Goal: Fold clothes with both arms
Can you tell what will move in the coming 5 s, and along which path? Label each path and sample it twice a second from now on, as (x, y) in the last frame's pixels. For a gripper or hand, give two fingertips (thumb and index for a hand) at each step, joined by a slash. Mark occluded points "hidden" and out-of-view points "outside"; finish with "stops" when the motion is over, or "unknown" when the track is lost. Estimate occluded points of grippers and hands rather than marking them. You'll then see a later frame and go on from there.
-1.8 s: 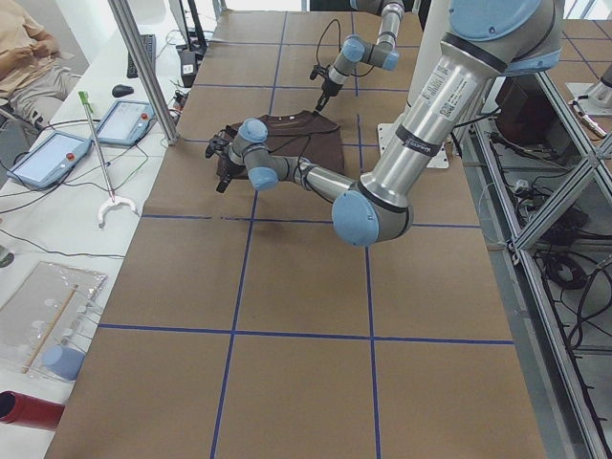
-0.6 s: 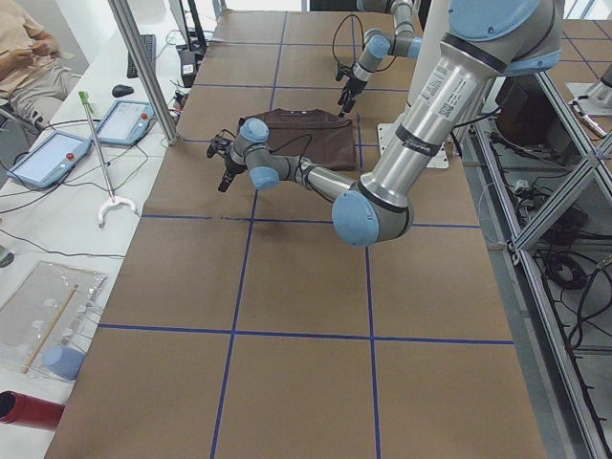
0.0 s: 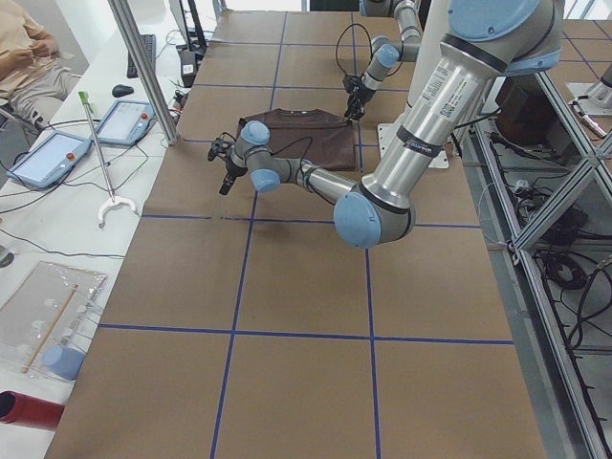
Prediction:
robot's left gripper: (222, 193)/(231, 175) (222, 194)/(231, 176) (223, 194)/(232, 176) (223, 194)/(232, 177) (223, 194)/(232, 177) (226, 189)/(235, 171) (271, 174)/(274, 153) (328, 168)/(324, 148) (350, 165)/(347, 156) (354, 163)/(351, 156) (356, 164)/(354, 156)
robot's right gripper: (348, 125)/(346, 118) (347, 122)/(347, 121) (346, 120)/(346, 120) (345, 115)/(345, 115) (349, 115)/(349, 115) (348, 114)/(347, 108) (343, 103)/(343, 98) (337, 98)/(340, 94) stops

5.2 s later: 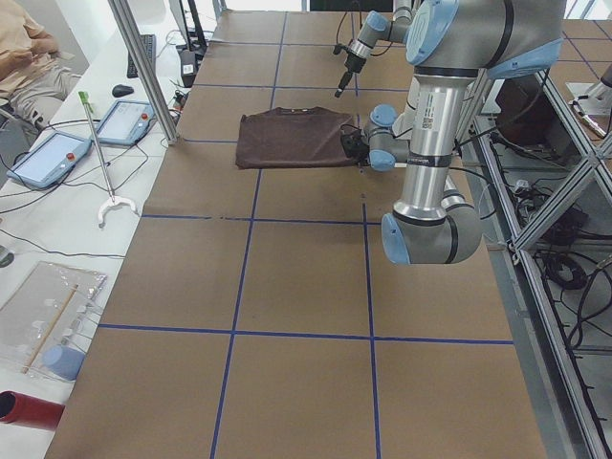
robot's left gripper: (357, 164)/(354, 156) (359, 164)/(356, 155) (358, 161)/(357, 158) (357, 158)/(357, 158) (357, 157)/(357, 157) (358, 157)/(357, 156) (358, 156)/(357, 156) (357, 156)/(357, 156) (358, 155)/(357, 155) (357, 155)/(357, 154) (361, 141)/(361, 140)
robot's right gripper: (336, 98)/(339, 94) (336, 98)/(339, 94) (336, 99)/(339, 95) (334, 102)/(339, 99) (335, 114)/(340, 108) (339, 119)/(344, 112) (339, 119)/(345, 112) (340, 120)/(345, 113) (341, 120)/(344, 116) (342, 118)/(342, 118) (343, 110)/(343, 110)

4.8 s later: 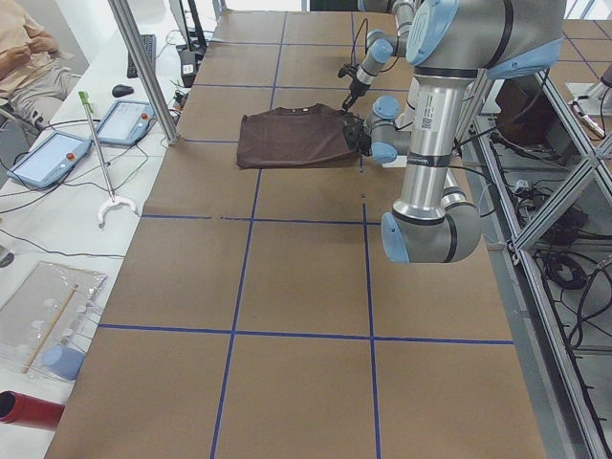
dark brown T-shirt: (297, 138) (303, 140) (308, 142) stops
human hand on the left: outside outside outside outside outside outside outside outside (59, 93)/(61, 98) (44, 92)/(46, 97) (29, 91)/(31, 96)
human hand on the right: outside outside outside outside outside outside outside outside (56, 87)/(62, 93) (39, 88)/(46, 93) (23, 88)/(30, 93)
robot's left gripper: (358, 150)/(358, 150) (373, 118)/(373, 117) (362, 113)/(362, 113) (317, 131)/(316, 130) (295, 150)/(295, 150) (293, 158)/(293, 158) (292, 161)/(292, 160) (290, 166)/(290, 149) stops
robot's right gripper: (342, 115)/(342, 115) (351, 91)/(351, 91) (349, 91)/(349, 91) (319, 101)/(319, 101) (299, 116)/(299, 116) (295, 120)/(295, 120) (293, 119)/(293, 119) (293, 120)/(300, 112) (310, 130)/(314, 119) (314, 133)/(315, 120) (302, 131)/(305, 117)

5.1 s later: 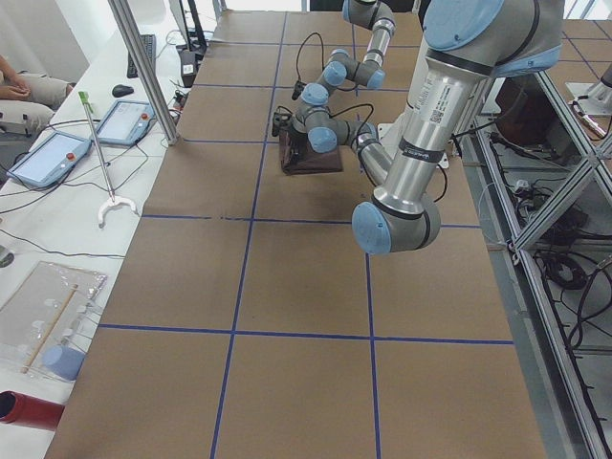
dark brown T-shirt: (311, 144) (311, 144) (311, 144) (310, 144) (310, 143) (310, 143) (307, 145) (300, 148) (295, 150) stops
human hand on the left: (26, 91)/(28, 96) (23, 93)/(26, 98) (15, 102)/(16, 107) (15, 102)/(17, 106) (16, 102)/(18, 106) stops
human hand on the right: (20, 88)/(27, 93) (17, 91)/(25, 95) (11, 98)/(18, 103) stops
robot's left gripper: (289, 165)/(290, 147) (289, 163)/(291, 144) (291, 163)/(292, 144) (296, 166)/(297, 149) (302, 163)/(303, 147) (301, 163)/(301, 152) (290, 164)/(290, 156) (267, 172)/(267, 170) (253, 171)/(253, 167) (251, 172)/(255, 155) (255, 181)/(263, 164)
robot's right gripper: (298, 131)/(301, 117) (268, 129)/(273, 115) (252, 113)/(259, 100) (255, 107)/(260, 95) (255, 106)/(261, 95) (255, 106)/(261, 95) (256, 106)/(261, 95) (256, 106)/(261, 95) (256, 106)/(262, 95) (259, 103)/(264, 92) (262, 77)/(264, 65)

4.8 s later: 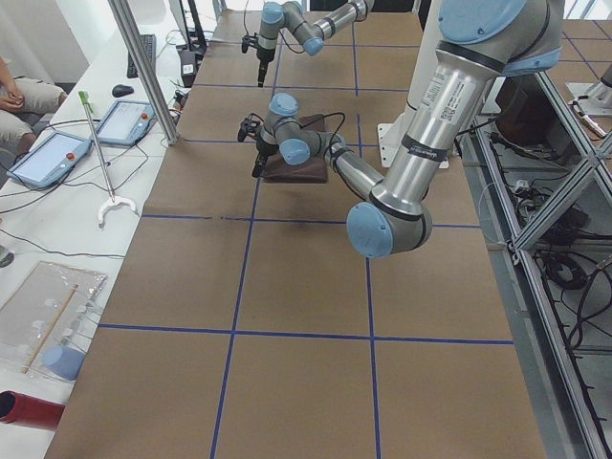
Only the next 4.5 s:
human hand on the left: (20, 101)/(21, 107) (22, 104)/(23, 110) (26, 108)/(26, 114) (30, 113)/(29, 118) (30, 111)/(29, 117) (24, 101)/(23, 108) (17, 89)/(16, 99) (10, 77)/(9, 90) (39, 77)/(39, 92) (69, 79)/(70, 96)
human hand on the right: (15, 97)/(22, 102) (15, 97)/(23, 103) (18, 100)/(27, 105) (22, 102)/(30, 108) (24, 104)/(32, 111) (35, 85)/(44, 90) (47, 64)/(58, 66) (59, 42)/(71, 42) outside outside
robot's left gripper: (254, 176)/(261, 159) (254, 193)/(265, 175) (248, 228)/(266, 209) (258, 292)/(271, 264) (281, 315)/(290, 283) (284, 320)/(291, 287) stops
robot's right gripper: (261, 89)/(264, 77) (270, 53)/(269, 42) (293, 21)/(289, 11) (314, 16)/(312, 7) (315, 11)/(315, 3) stops

